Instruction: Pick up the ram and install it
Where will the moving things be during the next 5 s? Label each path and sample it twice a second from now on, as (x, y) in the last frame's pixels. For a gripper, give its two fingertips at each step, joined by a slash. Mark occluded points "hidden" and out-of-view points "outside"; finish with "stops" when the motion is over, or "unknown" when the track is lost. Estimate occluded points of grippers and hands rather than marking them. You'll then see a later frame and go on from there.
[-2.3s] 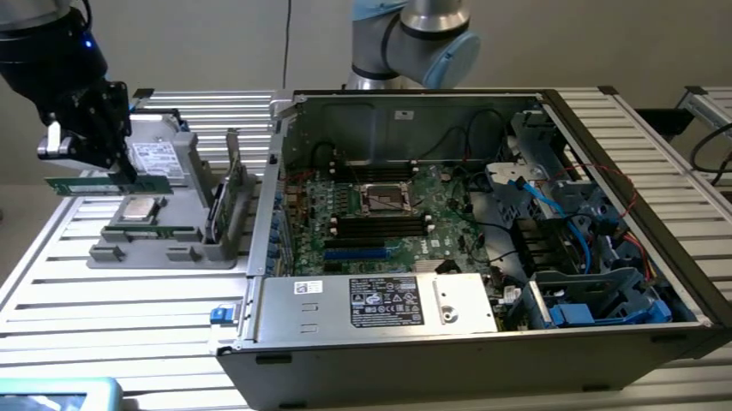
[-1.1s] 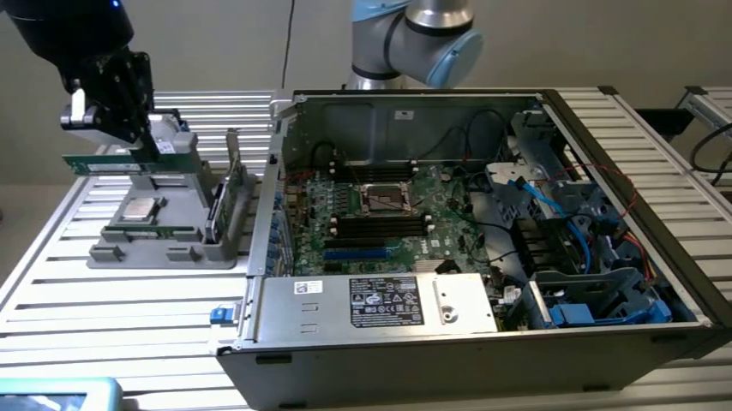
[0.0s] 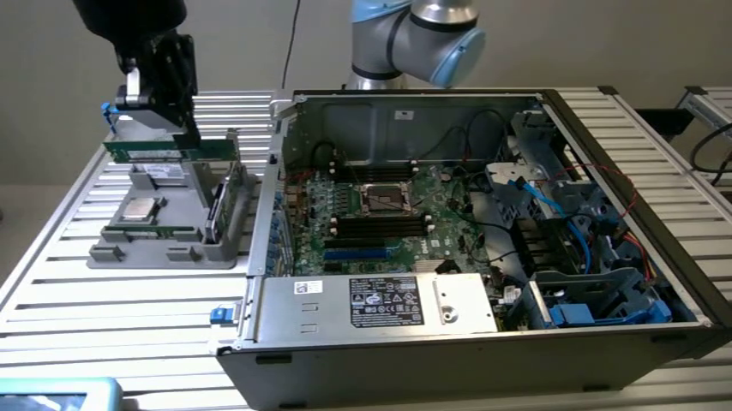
green RAM stick: (170, 151) (191, 148) (212, 146) (233, 145) (255, 144) (278, 144) (300, 144) (321, 144) (342, 144) (353, 142) (362, 140)
gripper: (189, 147)/(189, 148) (210, 143)/(210, 145) (232, 141)/(232, 142) (254, 140)/(254, 142) (276, 140)/(275, 141) (297, 139)/(297, 141) (319, 140)/(319, 141) (340, 140)/(340, 141) (361, 140)/(361, 141) (378, 137)/(378, 138) (387, 132)/(388, 134)

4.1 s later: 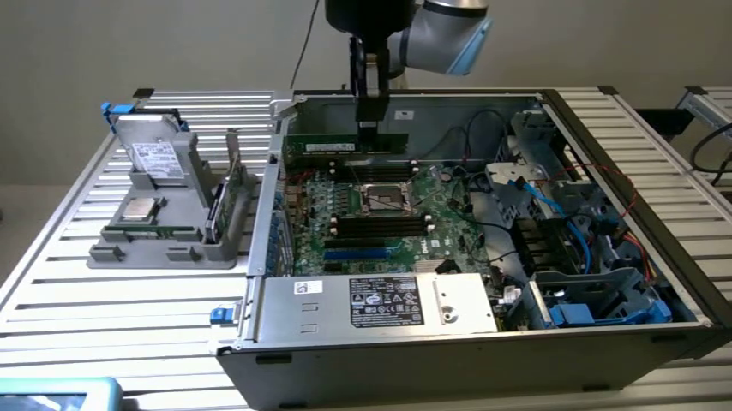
green RAM stick: (347, 144) (355, 142) (364, 140) (372, 138) (378, 137) (378, 136) (376, 136) (376, 139) (375, 142) (376, 147) (376, 151)
gripper: (365, 140)/(365, 141) (381, 136)/(381, 137) (389, 132)/(389, 133) (396, 130)/(396, 131) (396, 132)/(397, 133) (396, 132)/(396, 133) (395, 132)/(395, 133) (393, 133)/(394, 134) (392, 138)/(392, 139) (392, 143)/(392, 144) (393, 148)/(393, 149)

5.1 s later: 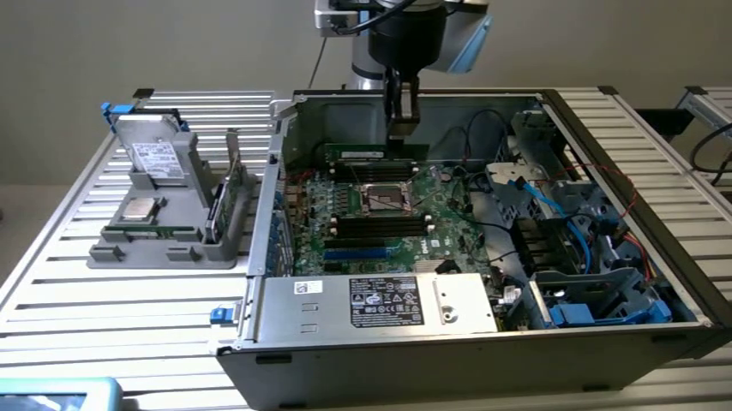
green RAM stick: (376, 152) (378, 155) (379, 159) (381, 163) (384, 167) (385, 170) (387, 172) (387, 175) (387, 178) (386, 181) (385, 185)
gripper: (393, 148)/(394, 149) (395, 152)/(395, 153) (396, 156)/(396, 157) (397, 159)/(397, 160) (402, 163)/(402, 164) (402, 166)/(403, 167) (404, 167)/(405, 168) (404, 170)/(404, 171) (404, 174)/(404, 175) (403, 177)/(403, 178) (402, 182)/(402, 183)

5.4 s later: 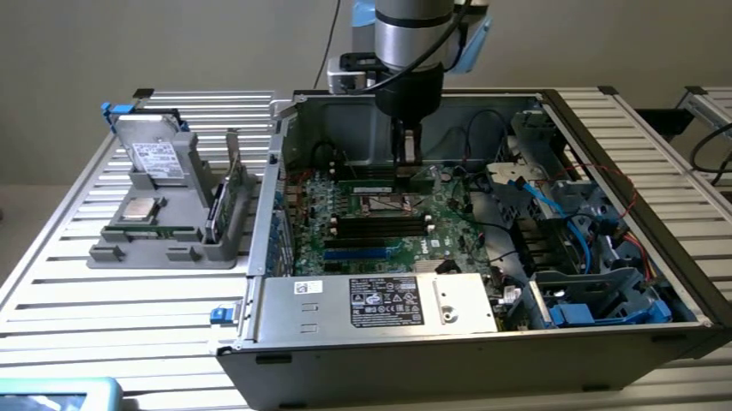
green RAM stick: (384, 188) (385, 190) (385, 192) (385, 195) (385, 198) (384, 200) stops
gripper: (401, 184)/(401, 185) (401, 185)/(401, 186) (401, 188)/(401, 189) (401, 191)/(401, 192) (401, 195)/(401, 196) (401, 196)/(401, 197) (401, 197)/(401, 198) stops

